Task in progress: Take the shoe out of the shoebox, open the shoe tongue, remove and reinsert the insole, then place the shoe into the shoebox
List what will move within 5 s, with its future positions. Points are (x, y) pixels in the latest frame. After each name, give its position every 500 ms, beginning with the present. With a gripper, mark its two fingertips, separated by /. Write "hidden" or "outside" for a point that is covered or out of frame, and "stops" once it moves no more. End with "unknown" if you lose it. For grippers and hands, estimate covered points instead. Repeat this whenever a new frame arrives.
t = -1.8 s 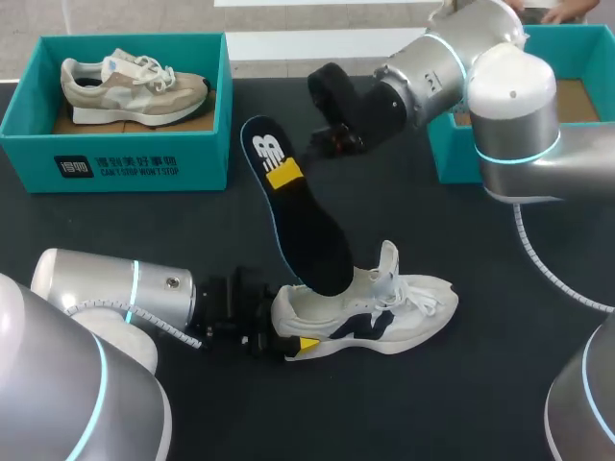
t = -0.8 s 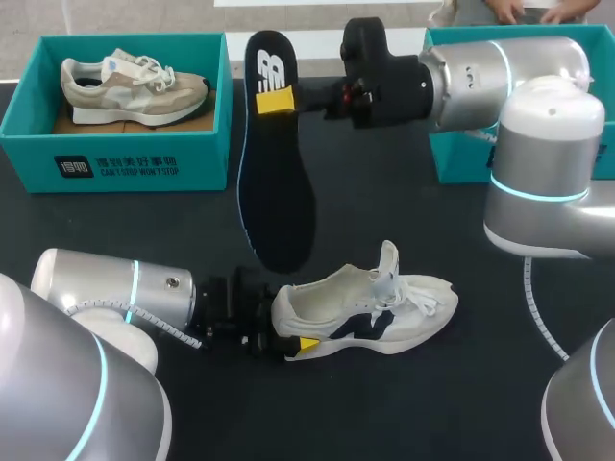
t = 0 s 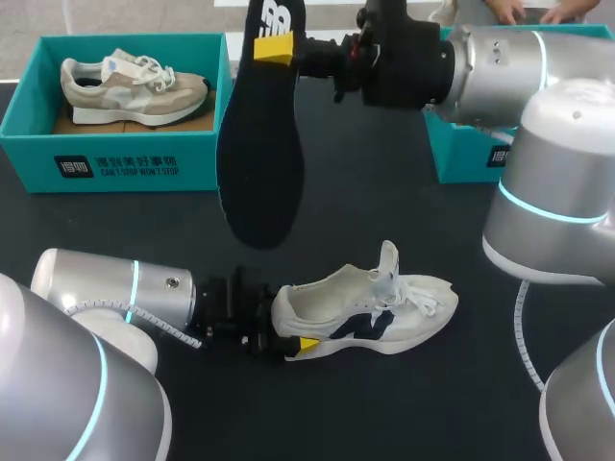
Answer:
black and blue insole: (264, 117) (283, 85) (296, 61) (283, 77) (277, 100) stops
robot's left gripper: (311, 307)/(317, 345) (311, 307)/(317, 345) (311, 307)/(317, 345) (311, 307)/(317, 345) (311, 307)/(317, 345) (311, 307)/(317, 345) (305, 309)/(315, 353) (298, 300)/(316, 341) (289, 298)/(312, 339) (288, 306)/(315, 345) (286, 301)/(314, 341)
robot's right gripper: (252, 57)/(252, 58) (265, 26)/(265, 28) (269, 6)/(270, 8) (244, 25)/(244, 26) (244, 49)/(244, 51) (246, 44)/(246, 46) stops

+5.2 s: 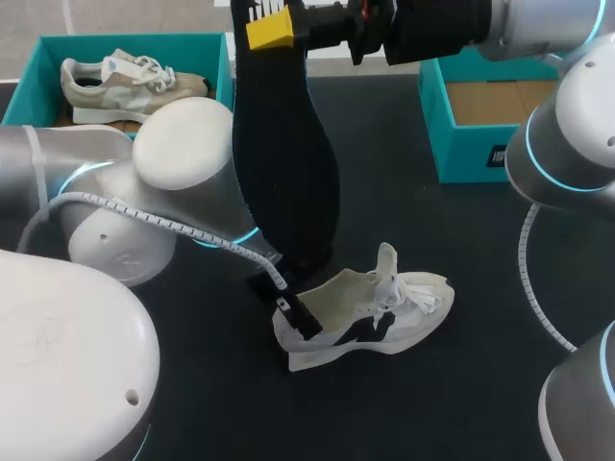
white sneaker with dark logo: (361, 313) (361, 313) (361, 313) (361, 313) (362, 313) (364, 315) (365, 318) (363, 321) (352, 315) (346, 304) (341, 302)
robot's left gripper: (284, 294)/(313, 334) (284, 270)/(310, 311) (301, 267)/(325, 307) (321, 274)/(338, 300) (328, 286)/(339, 302) (342, 298)/(343, 300) (337, 288)/(336, 291) (350, 294)/(348, 296) (353, 284)/(351, 285) (351, 279)/(348, 279) (350, 278)/(348, 277)

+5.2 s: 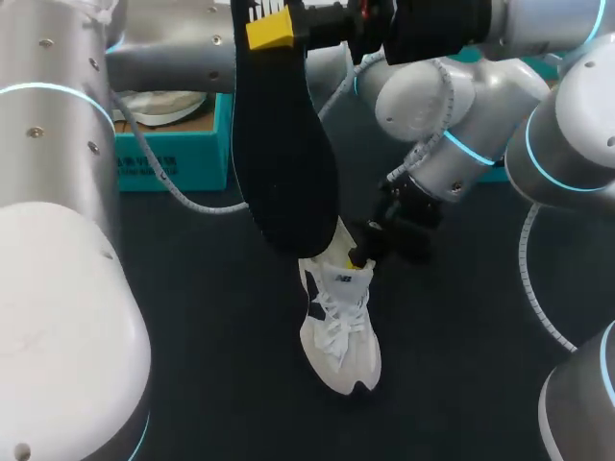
black and blue insole: (282, 99) (282, 99) (282, 99) (282, 99) (282, 99) (282, 99) (282, 99) (282, 99) (282, 99) (293, 96) (342, 86)
robot's left gripper: (349, 281)/(347, 280) (352, 282)/(345, 279) (358, 266)/(321, 254) (354, 225)/(310, 223) (351, 212)/(304, 218) (351, 210)/(303, 220) (353, 201)/(305, 213) (324, 186)/(276, 203) (304, 168)/(257, 190) (269, 155)/(226, 188) (255, 138)/(220, 180)
robot's right gripper: (246, 45)/(246, 46) (246, 45)/(246, 46) (246, 45)/(246, 46) (246, 45)/(246, 46) (246, 45)/(246, 46) (246, 45)/(246, 46) (246, 45)/(246, 46) (246, 45)/(246, 46) (246, 45)/(246, 46) (254, 29)/(254, 31) (327, 20)/(327, 22)

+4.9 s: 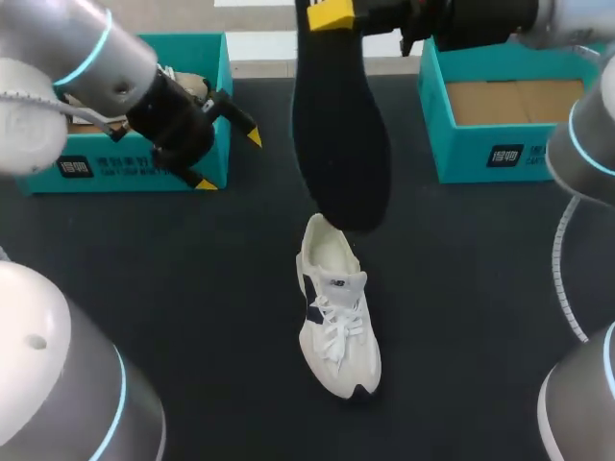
black and blue insole: (338, 85) (357, 93) (377, 101) (403, 90) (404, 94) (387, 95) (368, 91) (350, 87) (335, 86) (329, 90) (322, 93)
robot's left gripper: (255, 146)/(218, 186) (258, 105)/(235, 152) (256, 95)/(244, 145) (247, 77)/(246, 124) (275, 59)/(270, 105) (292, 53)/(284, 99) (300, 54)/(292, 99) (316, 57)/(306, 99) (327, 65)/(320, 94) (327, 79)/(325, 85) (325, 84)/(325, 87)
robot's right gripper: (313, 25)/(313, 27) (352, 32)/(351, 34) (362, 44)/(362, 46) (406, 18)/(405, 20) (372, 43)/(371, 45) (371, 44)/(370, 46) (362, 34)/(361, 36) (336, 29)/(335, 31) (310, 38)/(310, 39) (304, 43)/(304, 45) (329, 23)/(324, 53)

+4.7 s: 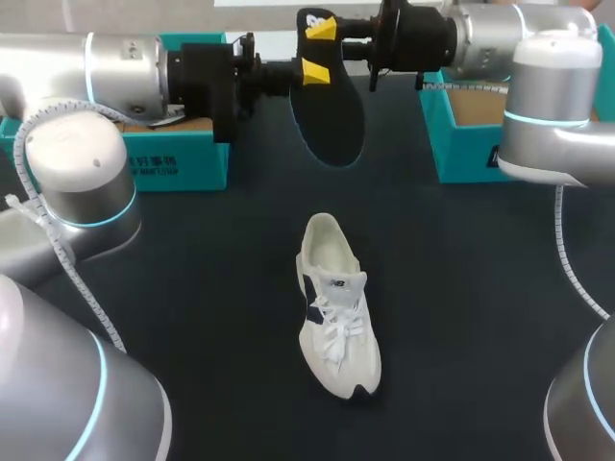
black and blue insole: (326, 91) (319, 95) (315, 95) (317, 85) (321, 84) (327, 93) (325, 84) (323, 74) (322, 75) (317, 81) (311, 90)
robot's left gripper: (328, 82)/(327, 85) (318, 89)/(317, 92) (317, 86)/(316, 89) (319, 75)/(318, 78) (322, 74)/(321, 77) (328, 89)/(328, 94) (326, 88)/(326, 93) (325, 86)/(325, 89) (323, 83)/(323, 84) (318, 80)/(318, 78) (314, 85)/(314, 83)
robot's right gripper: (306, 41)/(305, 46) (359, 24)/(349, 70) (414, 29)/(400, 84) (426, 36)/(413, 91) stops

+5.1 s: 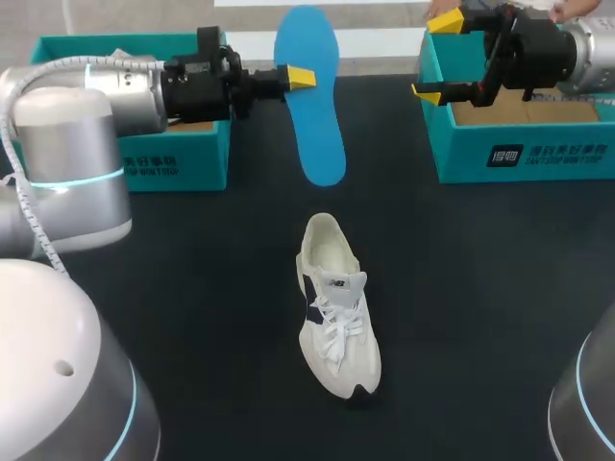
black and blue insole: (310, 91) (310, 99) (311, 103) stops
robot's right gripper: (426, 36)/(413, 91) (417, 36)/(419, 86) (406, 35)/(431, 83) (373, 23)/(409, 68) (339, 25)/(388, 54) (316, 44)/(373, 58) (313, 49)/(374, 50) (313, 29)/(374, 39) (347, 24)/(396, 51) (364, 22)/(398, 59) (360, 33)/(388, 70)

